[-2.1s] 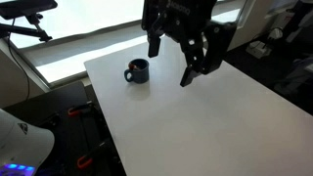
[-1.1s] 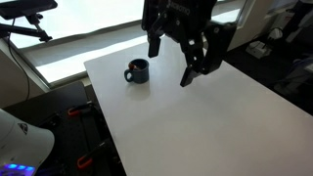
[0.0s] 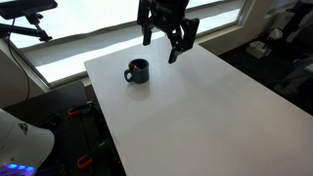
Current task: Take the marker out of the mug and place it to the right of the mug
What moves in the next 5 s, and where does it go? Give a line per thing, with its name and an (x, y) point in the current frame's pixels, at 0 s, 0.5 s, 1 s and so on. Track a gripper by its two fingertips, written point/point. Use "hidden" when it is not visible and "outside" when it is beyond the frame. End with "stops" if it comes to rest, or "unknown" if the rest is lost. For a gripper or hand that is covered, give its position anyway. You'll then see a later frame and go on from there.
gripper: (172, 61)/(148, 46) (160, 25)/(139, 13) (148, 20)/(128, 8) (144, 33)/(127, 21) (142, 44)/(126, 31) (141, 44)/(125, 32) (140, 54)/(125, 41) (143, 61)/(129, 49) (143, 64)/(127, 53) (144, 65)/(127, 55) (145, 67)/(128, 57)

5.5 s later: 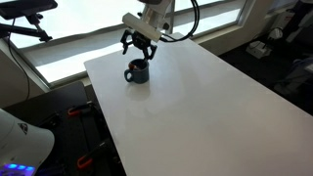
gripper: (142, 64)/(125, 55) (140, 68)/(125, 59) (141, 71)/(128, 62) (138, 68)/(133, 64) (137, 66)/(137, 66) (137, 66)/(137, 66) (141, 59)/(141, 59) (143, 61)/(138, 58) (148, 64)/(135, 56) (149, 67)/(134, 58) (149, 67)/(135, 58)

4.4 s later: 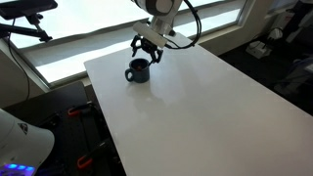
gripper: (149, 66)/(134, 57) (149, 67)/(135, 58) (149, 67)/(135, 58) (149, 67)/(135, 58) (149, 67)/(135, 58) (150, 61)/(135, 52) (150, 61)/(135, 53) (150, 61)/(135, 53) (150, 61)/(135, 53) (150, 62)/(136, 53) (154, 62)/(139, 54)

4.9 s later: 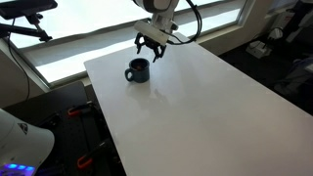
gripper: (154, 62)/(139, 54) (155, 60)/(144, 55) (159, 56)/(145, 50) (160, 54)/(144, 48) (157, 64)/(142, 56) (152, 67)/(143, 63) (150, 67)/(147, 65) (156, 64)/(143, 59) (153, 59)/(138, 52) (150, 60)/(136, 53) (148, 64)/(134, 57)

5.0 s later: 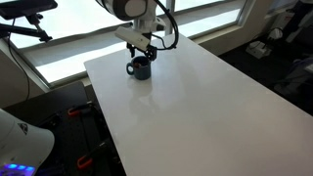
gripper: (148, 64)/(134, 57) (146, 66)/(136, 62) (149, 66)/(134, 59) (148, 61)/(133, 55) (144, 58)/(132, 53) (144, 61)/(134, 57) (147, 65)/(133, 59) (144, 66)/(138, 64) (141, 66)/(140, 66) (142, 67)/(140, 66) (146, 68)/(136, 64)

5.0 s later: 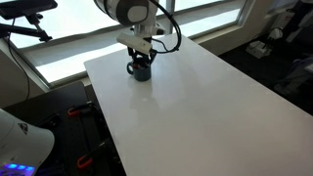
marker with red cap: (140, 69) (140, 69) (140, 69) (142, 55) (144, 44) (150, 47) (158, 59) (159, 70) (159, 76) (165, 85) (175, 90)
gripper: (146, 68)/(136, 64) (142, 67)/(139, 66) (142, 67)/(139, 66) (143, 57)/(140, 55) (146, 42)/(143, 40) (152, 46)/(149, 44) (161, 58)/(158, 57) (161, 71)/(158, 70) (161, 78)/(158, 76) stops

